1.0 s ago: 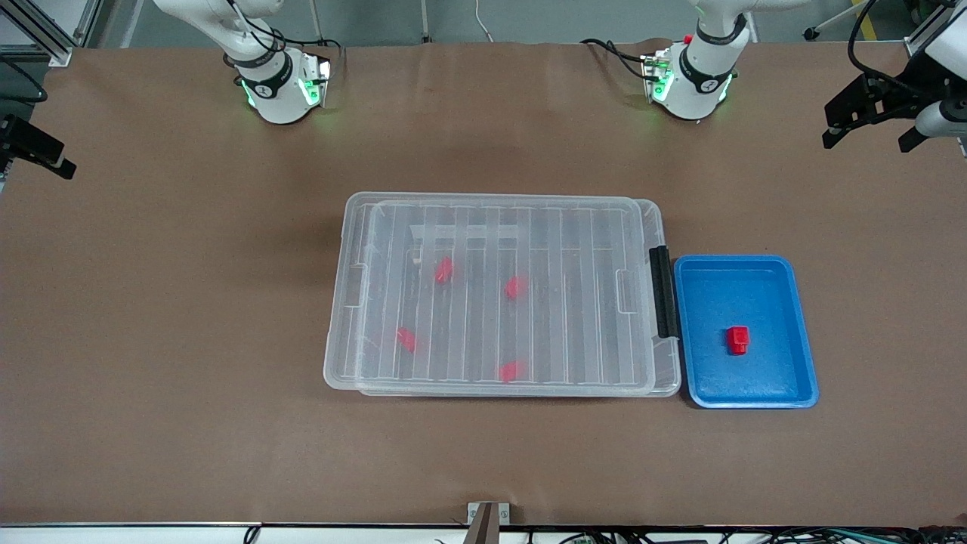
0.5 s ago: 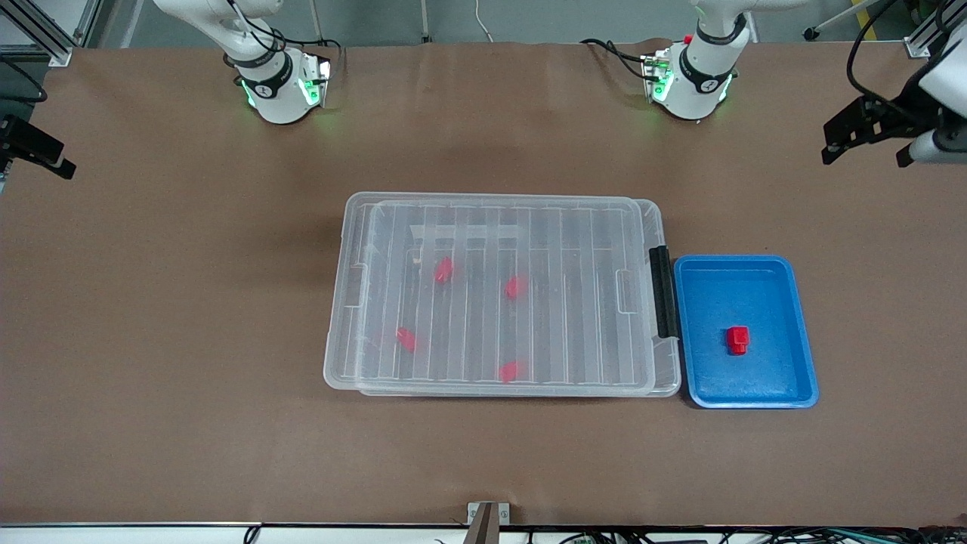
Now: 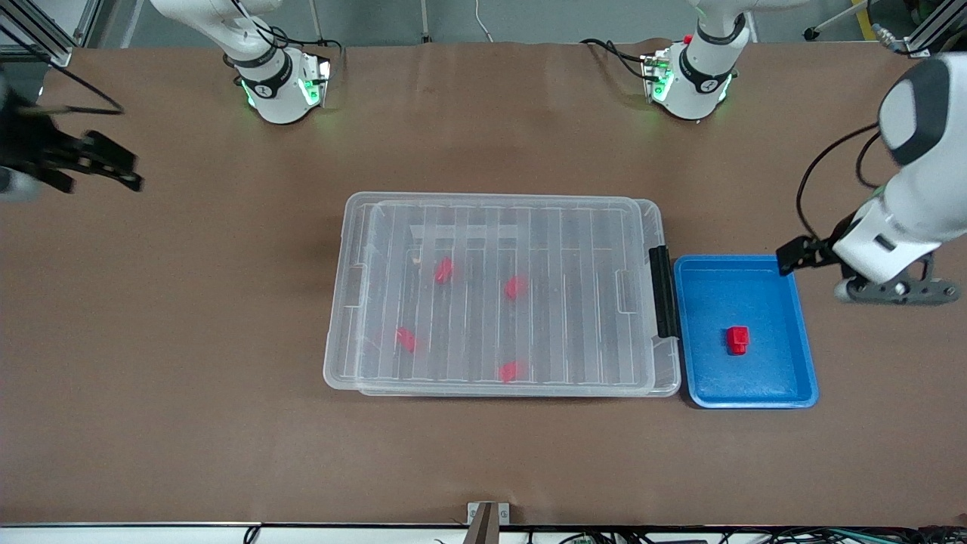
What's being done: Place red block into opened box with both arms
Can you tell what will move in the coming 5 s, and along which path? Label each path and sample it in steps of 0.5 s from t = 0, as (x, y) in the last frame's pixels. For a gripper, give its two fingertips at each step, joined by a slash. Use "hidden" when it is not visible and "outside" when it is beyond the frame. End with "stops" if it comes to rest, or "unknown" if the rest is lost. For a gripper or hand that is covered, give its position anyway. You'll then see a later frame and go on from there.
clear plastic lid: (491, 293) (491, 293) (491, 293) (491, 293) (488, 293) (452, 293) (413, 293) (389, 293) stops
red block: (737, 340) (737, 340) (737, 340) (738, 341) (745, 345) (744, 313) (669, 289) hidden hidden hidden (577, 295)
robot's left gripper: (782, 272)/(839, 274) (740, 327)/(787, 328) (726, 342)/(767, 344) (723, 346)/(746, 347) (739, 350)/(756, 351) (741, 316)/(760, 316) (656, 290)/(674, 289) (595, 286)/(612, 286) (578, 299)/(593, 299) (566, 302)/(589, 302) (584, 299)/(631, 296)
robot's right gripper: (81, 190)/(144, 188) (252, 269)/(304, 263) (303, 294)/(349, 287) (314, 301)/(359, 293) (298, 305)/(343, 298) (263, 307)/(309, 299) (221, 304)/(267, 297) (190, 304)/(238, 296) (172, 303)/(222, 296) (93, 260)/(153, 265) (3, 170)/(67, 177)

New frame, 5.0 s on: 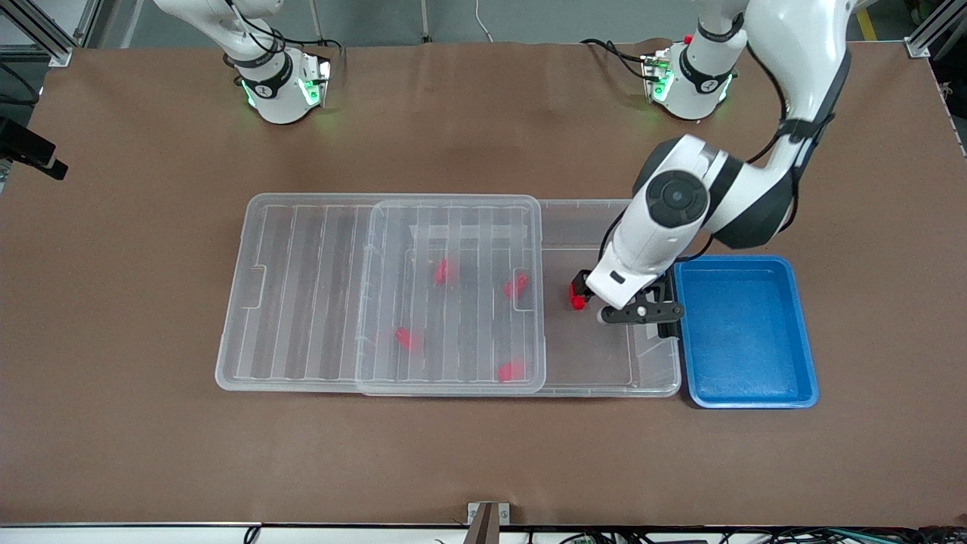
clear plastic lid: (384, 293) (384, 293) (384, 293) (384, 293) (385, 293) (399, 293) (422, 293) (448, 293) (472, 293) (484, 293) (487, 293)
robot's left gripper: (586, 297)/(633, 294) (649, 285)/(706, 280) (772, 250)/(842, 251) (817, 194)/(890, 199) (820, 164)/(892, 168) (812, 164)/(882, 169) stops
robot's right gripper: (1, 168)/(65, 175) (13, 185)/(75, 191) (111, 242)/(147, 240) (186, 292)/(186, 292) (207, 292)/(207, 292) (242, 290)/(243, 290) (267, 284)/(267, 284) (293, 284)/(294, 284) (320, 286)/(320, 286) (333, 285)/(334, 285) (316, 289)/(323, 287)

